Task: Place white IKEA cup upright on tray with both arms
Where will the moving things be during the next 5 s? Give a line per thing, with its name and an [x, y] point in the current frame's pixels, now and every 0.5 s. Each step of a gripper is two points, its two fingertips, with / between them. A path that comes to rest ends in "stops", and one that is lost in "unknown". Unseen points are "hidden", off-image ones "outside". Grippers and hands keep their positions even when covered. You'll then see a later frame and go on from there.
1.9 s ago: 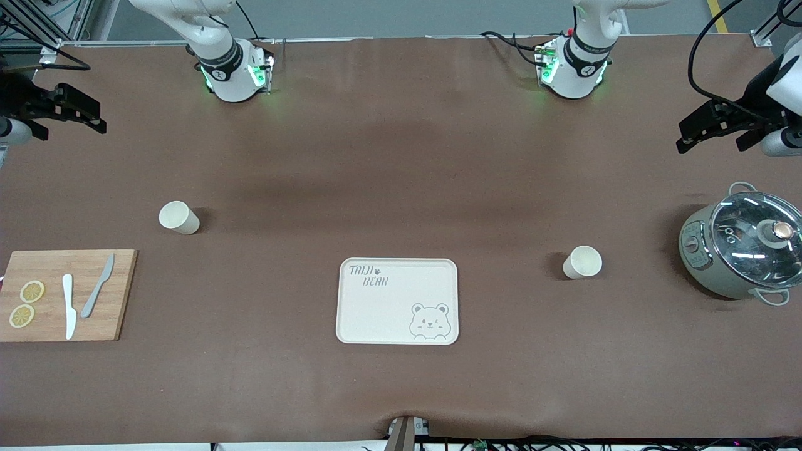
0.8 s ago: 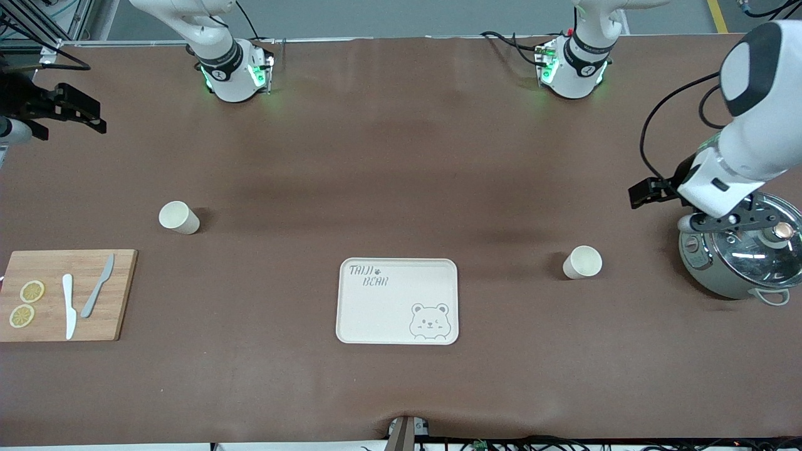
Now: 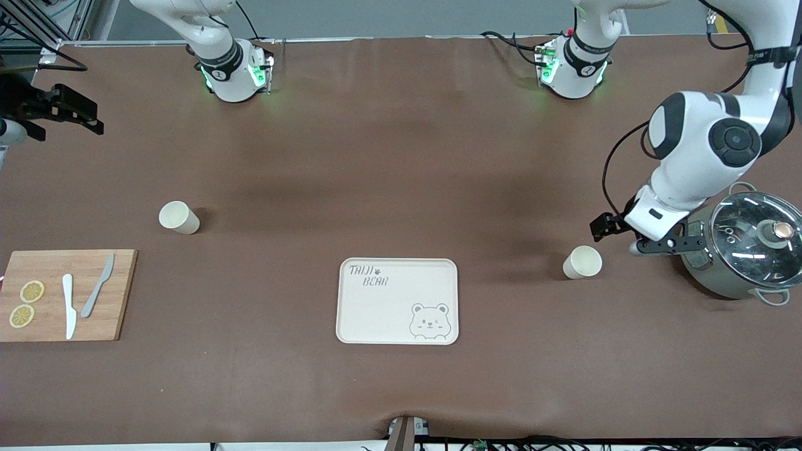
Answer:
white cup: [581, 262] [581, 262] [581, 262] [582, 260] [573, 259] [537, 260] [482, 264] [452, 269] [433, 273] stops
robot's left gripper: [597, 239]/[635, 237] [593, 259]/[626, 256] [585, 259]/[611, 257] [590, 259]/[594, 258] [595, 261]/[596, 261] [554, 257]/[555, 256] [493, 260]/[494, 260] [452, 263]/[453, 262] [441, 269]/[442, 268] [437, 279]/[451, 269] [475, 289]/[508, 270]
robot's right gripper: [47, 136]/[101, 130] [50, 136]/[103, 129] [53, 137]/[106, 130] [62, 143]/[111, 133] [59, 141]/[106, 131] [64, 143]/[110, 134] [81, 146]/[125, 137] [122, 147]/[160, 140] [138, 138]/[175, 131] [135, 133]/[172, 127] [101, 143]/[142, 142]

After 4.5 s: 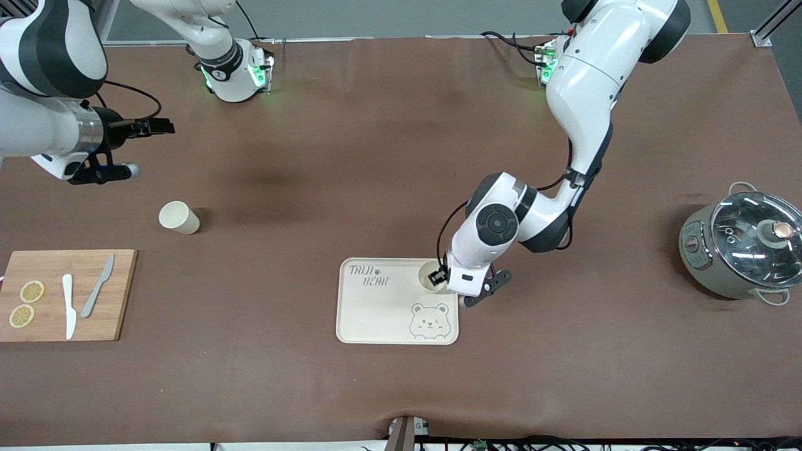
white cup: [179, 218] [179, 218] [179, 218] [179, 218] [179, 218] [185, 219] [210, 223] [243, 232] [302, 261] [336, 276] [344, 276]
robot's left gripper: [437, 281]/[453, 270] [482, 288]/[516, 269] [563, 255]/[606, 241] [633, 209]/[686, 201] [675, 186]/[732, 181] [682, 172]/[740, 165] [684, 153]/[743, 146] [682, 135]/[742, 128] [677, 137]/[735, 130] [678, 154]/[732, 148] [678, 158]/[732, 151]
robot's right gripper: [134, 132]/[171, 127] [96, 147]/[138, 146] [90, 184]/[131, 183] [119, 192]/[155, 194] [145, 209]/[169, 210] [160, 217]/[166, 218] [175, 216]/[176, 216] [231, 222]/[232, 222] [297, 248]/[298, 249] [338, 268]/[339, 269] [344, 270]/[345, 272]

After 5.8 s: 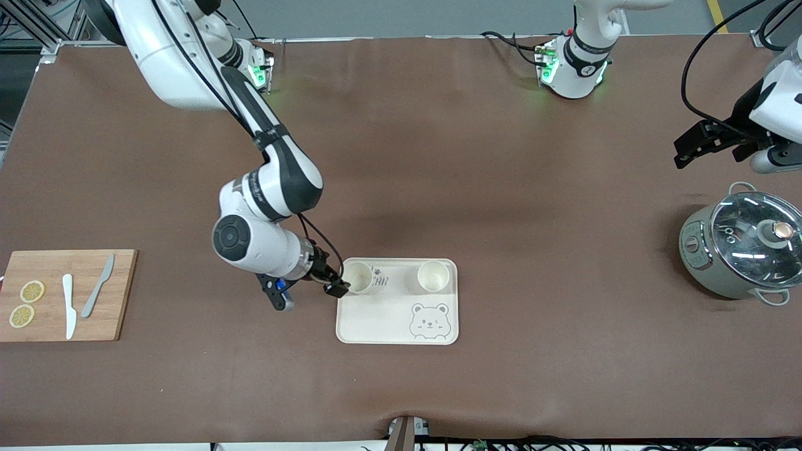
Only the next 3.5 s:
robot's left gripper: [679, 164]/[732, 158] [674, 182]/[727, 176] [670, 185]/[723, 180] [671, 185]/[723, 179] [671, 185]/[723, 179] [671, 185]/[723, 179] [671, 182]/[724, 178] [677, 178]/[731, 174]
robot's right gripper: [328, 258]/[347, 285] [237, 239]/[262, 268] [136, 218]/[166, 238] [65, 208]/[104, 219] [38, 169]/[82, 177] [28, 140]/[78, 147] stops

